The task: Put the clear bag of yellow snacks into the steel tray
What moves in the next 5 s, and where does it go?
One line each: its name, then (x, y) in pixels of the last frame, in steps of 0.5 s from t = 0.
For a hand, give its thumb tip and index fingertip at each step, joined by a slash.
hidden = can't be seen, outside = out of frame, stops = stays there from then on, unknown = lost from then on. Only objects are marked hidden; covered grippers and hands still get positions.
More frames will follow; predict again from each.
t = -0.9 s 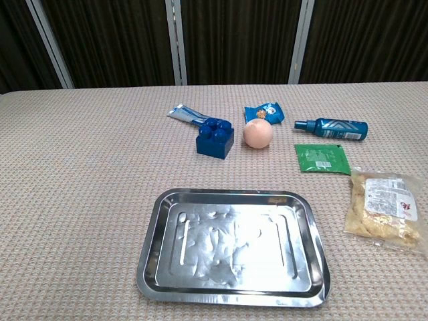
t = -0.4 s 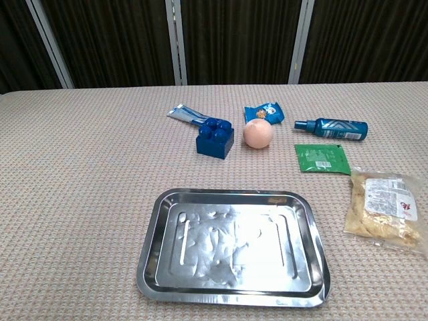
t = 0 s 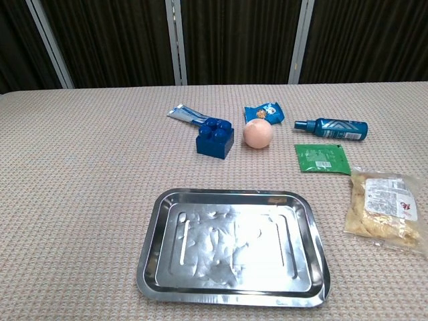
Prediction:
clear bag of yellow snacks: (387, 209) (387, 209) (387, 209) (387, 209) (387, 209) (387, 213) (373, 198) (316, 190) (263, 218) (254, 235) (254, 239)
robot hand: outside outside (427, 197)/(372, 124) (400, 226)/(337, 153) (394, 244)/(325, 176) (401, 246)/(341, 194) (382, 226)/(340, 185) (327, 219)/(286, 177) (278, 247)/(232, 206) (273, 242)/(206, 181) (322, 205)/(254, 134)

